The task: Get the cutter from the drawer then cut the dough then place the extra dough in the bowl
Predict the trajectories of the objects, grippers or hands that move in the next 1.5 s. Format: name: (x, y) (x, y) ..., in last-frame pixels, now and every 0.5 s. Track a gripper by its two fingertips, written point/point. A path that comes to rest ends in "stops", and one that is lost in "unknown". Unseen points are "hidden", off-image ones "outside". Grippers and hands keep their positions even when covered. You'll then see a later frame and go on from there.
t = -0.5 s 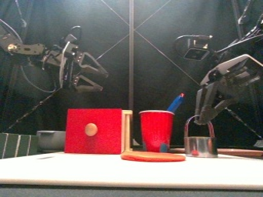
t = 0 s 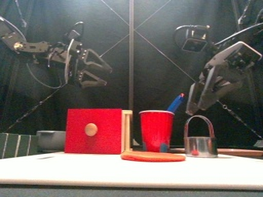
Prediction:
left gripper: (111, 71)/(106, 84) (117, 100)/(109, 104) (120, 116)/(110, 120) (120, 118)/(111, 121)
right gripper: (187, 112)/(191, 114) (139, 82)/(142, 85) (99, 115)/(101, 118) (89, 130)/(85, 131)

